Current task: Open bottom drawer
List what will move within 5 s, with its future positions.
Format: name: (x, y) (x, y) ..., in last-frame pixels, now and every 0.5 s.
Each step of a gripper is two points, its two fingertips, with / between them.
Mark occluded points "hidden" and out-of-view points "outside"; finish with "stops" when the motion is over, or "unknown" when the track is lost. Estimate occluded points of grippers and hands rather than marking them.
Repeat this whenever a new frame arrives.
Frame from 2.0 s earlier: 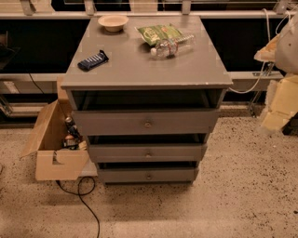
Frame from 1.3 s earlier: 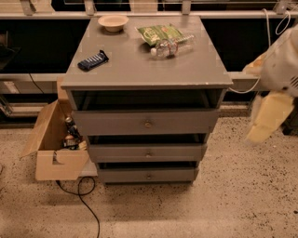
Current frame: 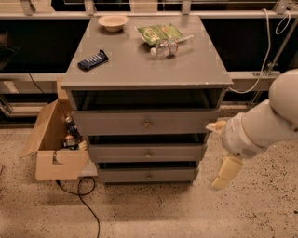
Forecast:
white robot gripper with yellow fingers: (206, 126)/(212, 189) (187, 152)/(195, 208) (178, 167)/(184, 218) (173, 175)/(177, 222) (173, 175)/(178, 222) (174, 175)/(185, 216) (176, 174)/(189, 212) (175, 171)/(185, 206) (170, 168)/(177, 201) (170, 167)/(177, 200) (172, 164)/(176, 197)

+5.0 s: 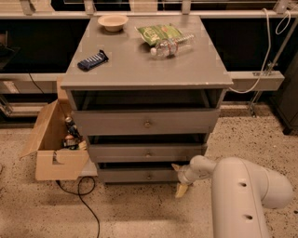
gray bottom drawer with round knob: (148, 172) (148, 172) (148, 173) (148, 174) (148, 177) (148, 179) (148, 180) (148, 180) (148, 180) (148, 182) (149, 185)
white robot gripper with yellow fingers: (172, 164)/(176, 197) (170, 162)/(174, 194) (168, 164)/(171, 190) (167, 167)/(169, 188) (168, 172)/(169, 189) (168, 177)/(170, 190) (168, 179)/(170, 193) (167, 178)/(173, 202) (166, 178)/(173, 203) (167, 182)/(171, 199) (168, 189)/(170, 200)

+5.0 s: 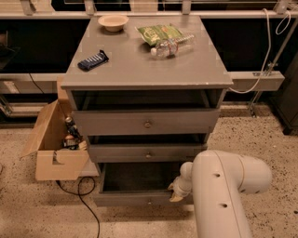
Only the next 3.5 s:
white robot gripper with yellow fingers: (168, 189)/(170, 200) (169, 189)/(171, 201) (169, 191)/(171, 203) (170, 194)/(171, 206) (170, 196)/(171, 209) (170, 196)/(171, 209) (170, 197)/(171, 209) (172, 197)/(177, 217)

